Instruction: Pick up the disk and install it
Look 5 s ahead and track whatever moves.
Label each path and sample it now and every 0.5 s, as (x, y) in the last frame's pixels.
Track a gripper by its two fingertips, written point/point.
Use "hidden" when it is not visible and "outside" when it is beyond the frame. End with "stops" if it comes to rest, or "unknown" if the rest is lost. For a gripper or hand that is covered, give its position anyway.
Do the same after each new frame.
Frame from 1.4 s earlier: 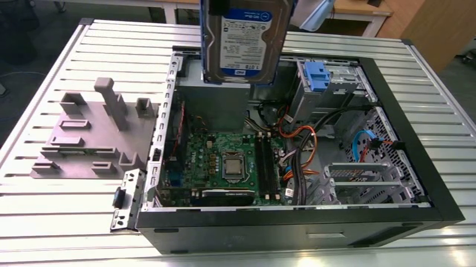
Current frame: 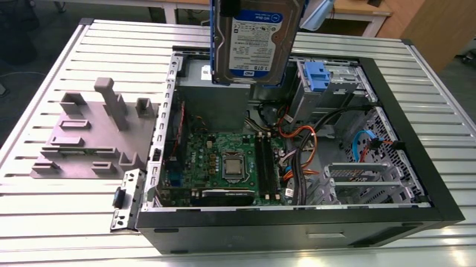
hard drive in blue caddy: (254, 36) (255, 37) (255, 38) (256, 40) (259, 43) (262, 45) (265, 47) (267, 50) (268, 52) stops
gripper: (229, 3)/(229, 14) (229, 3)/(229, 14) (229, 5)/(229, 17) (229, 9)/(229, 21) (233, 11)/(233, 23) (239, 12)/(239, 24) (240, 13)/(240, 25) (240, 16)/(240, 29) (240, 20)/(240, 33) stops

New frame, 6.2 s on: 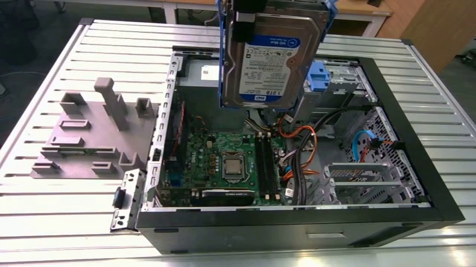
hard drive in blue caddy: (270, 58) (276, 61) (283, 64) (289, 67) (296, 70) (305, 74) (308, 78) (309, 82) stops
gripper: (241, 25)/(241, 39) (241, 30)/(241, 44) (247, 33)/(248, 47) (259, 35)/(260, 49) (269, 37)/(271, 51) (277, 39)/(279, 53) (279, 44)/(281, 59) (279, 50)/(282, 66) stops

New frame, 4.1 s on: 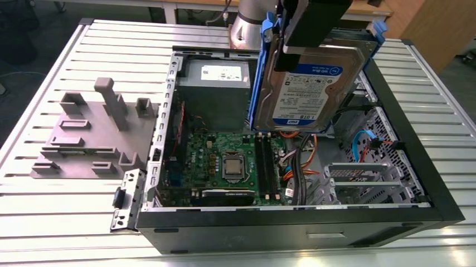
hard drive in blue caddy: (309, 82) (309, 82) (309, 85) (311, 90) (321, 95) (327, 97) (329, 98) (329, 98) (333, 100) (341, 103) (348, 106)
gripper: (279, 51)/(282, 66) (279, 51)/(282, 66) (279, 52)/(282, 68) (281, 59)/(284, 75) (290, 64)/(293, 80) (299, 66)/(303, 83) (300, 67)/(304, 84) (300, 67)/(304, 84) (300, 67)/(304, 84) (301, 72)/(306, 90) (313, 77)/(318, 94)

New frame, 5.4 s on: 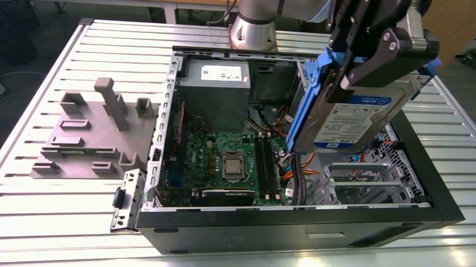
hard drive in blue caddy: (354, 109) (356, 113) (358, 116) (358, 117) (359, 118) (363, 120) (368, 122) (372, 124) (377, 126) (381, 129) (386, 132)
gripper: (326, 80)/(332, 97) (330, 83)/(336, 100) (331, 88)/(337, 105) (331, 88)/(337, 106) (331, 88)/(337, 106) (331, 89)/(337, 106) (334, 92)/(340, 110) (346, 95)/(353, 113) (352, 99)/(360, 117) (358, 105)/(366, 123) (366, 108)/(374, 127)

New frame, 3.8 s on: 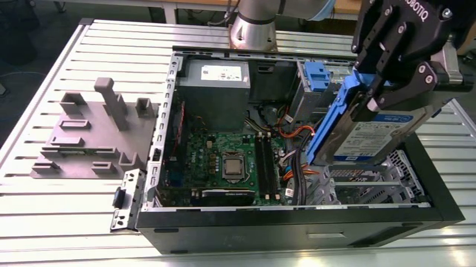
hard drive in blue caddy: (375, 125) (380, 128) (384, 131) (389, 133) (394, 136) (396, 138) (396, 140) (396, 142) (396, 143) stops
gripper: (350, 97)/(357, 115) (356, 102)/(363, 121) (363, 107)/(371, 126) (371, 110)/(379, 128) (376, 112)/(384, 130) (378, 114)/(386, 132) (378, 116)/(386, 134) (380, 118)/(388, 136) (379, 119)/(388, 137) stops

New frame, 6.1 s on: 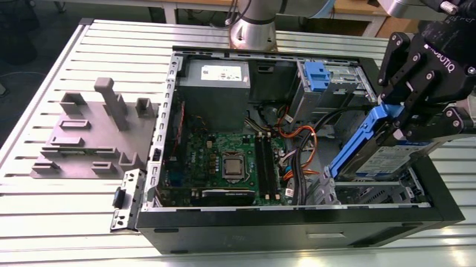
hard drive in blue caddy: (393, 148) (393, 148) (378, 162) (353, 186) stops
gripper: (376, 124)/(384, 141) (376, 124)/(384, 141) (375, 123)/(384, 142) (374, 120)/(386, 146) (370, 124)/(382, 150) (367, 129)/(378, 154) (365, 138)/(371, 154) (364, 148)/(366, 152) (362, 153)/(362, 154) (359, 157)/(359, 157) (356, 160)/(356, 161)

